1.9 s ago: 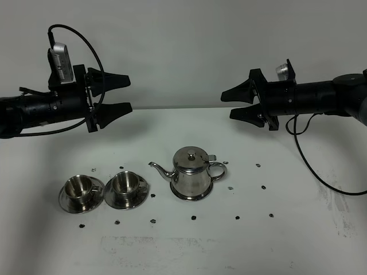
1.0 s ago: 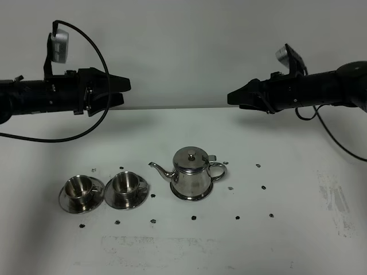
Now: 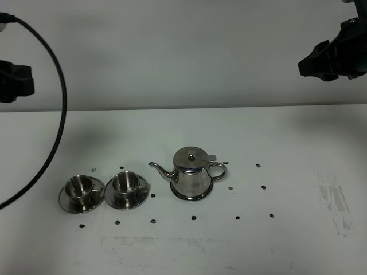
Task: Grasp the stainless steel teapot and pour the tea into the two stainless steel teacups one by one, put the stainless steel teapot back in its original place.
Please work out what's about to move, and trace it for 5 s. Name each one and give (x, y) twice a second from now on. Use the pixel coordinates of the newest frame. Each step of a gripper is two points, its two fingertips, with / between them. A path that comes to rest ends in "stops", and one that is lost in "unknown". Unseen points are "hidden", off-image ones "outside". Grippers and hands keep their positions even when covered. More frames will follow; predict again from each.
right gripper: (299, 69)/(322, 77) (303, 83)/(326, 91) (293, 104)/(315, 110) (280, 121)/(303, 126) (273, 131)/(296, 135) (269, 132)/(291, 136) (257, 126)/(278, 131) (252, 117)/(267, 122) (228, 130)/(240, 135) (216, 149)/(228, 155) (217, 163)/(230, 170)

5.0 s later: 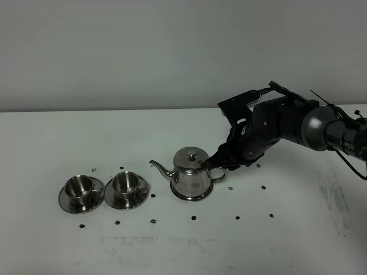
right gripper: (217, 162)/(231, 168) (215, 177)/(226, 183) (215, 192)/(226, 191) (226, 170)/(237, 176) (205, 169)/(217, 175) (185, 172)/(198, 179) (184, 180)/(196, 184) (190, 185)/(200, 184) (198, 189)/(206, 184) (200, 192)/(208, 187) (202, 192)/(209, 188)

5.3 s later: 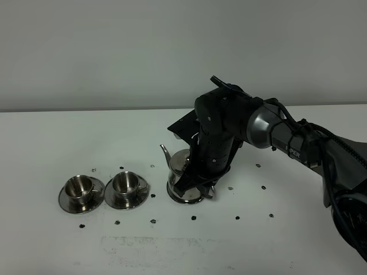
stainless steel teapot: (187, 174) (181, 159) (167, 165) (157, 158) (144, 144) (126, 140) (115, 134) (115, 137) (115, 137) (112, 138) (109, 141)
right gripper: (203, 192)/(209, 188) (202, 176)/(207, 173) (192, 174)/(195, 170) (183, 163)/(184, 158) (169, 144)/(171, 140) (150, 135)/(151, 131) (138, 127)/(139, 123) (137, 127)/(138, 123) (136, 127)/(137, 123) (134, 126)/(134, 122) (130, 129)/(130, 125)

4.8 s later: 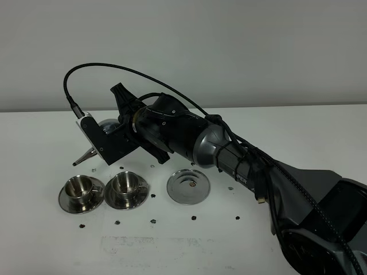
stainless steel teapot: (110, 140) (107, 144) (108, 155) (109, 150) (105, 151) (107, 149) (108, 147) stops
right gripper: (131, 128)/(131, 124) (127, 132)/(127, 128) (126, 142)/(126, 137) (126, 137)/(127, 133) (121, 137)/(122, 133) (122, 135)/(123, 131) (122, 134)/(123, 130) stops

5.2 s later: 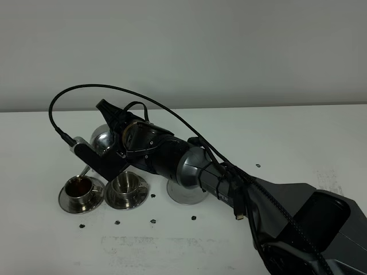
stainless steel teapot: (106, 146) (107, 142) (111, 138) (126, 152) (135, 181) (130, 225) (102, 224) (91, 222) (100, 226) (146, 205) (191, 183)
right gripper: (121, 133)/(122, 129) (126, 131)/(126, 127) (134, 130)/(134, 126) (152, 152)/(153, 147) (163, 188)/(165, 182) (157, 238)/(161, 232) (128, 239)/(132, 234) (117, 237)/(121, 233) (125, 240)/(129, 235) (171, 215)/(174, 210) (216, 190)/(218, 186)

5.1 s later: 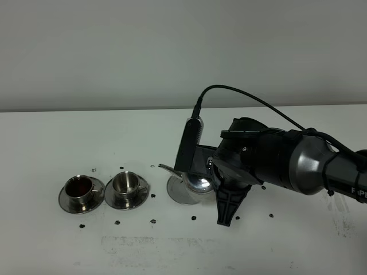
stainless steel teapot: (202, 178) (187, 183) (179, 160) (164, 150) (157, 145) (158, 147) (158, 149) (157, 148) (155, 148) (153, 148) (155, 144)
right gripper: (227, 184)/(229, 180) (211, 174)/(211, 170) (201, 149)/(201, 144) (185, 138)/(186, 134) (177, 133)/(178, 129) (176, 134)/(177, 130) (174, 135)/(175, 131) (172, 134)/(173, 130) (169, 133)/(169, 129) (166, 132)/(166, 128) (166, 129)/(167, 125)

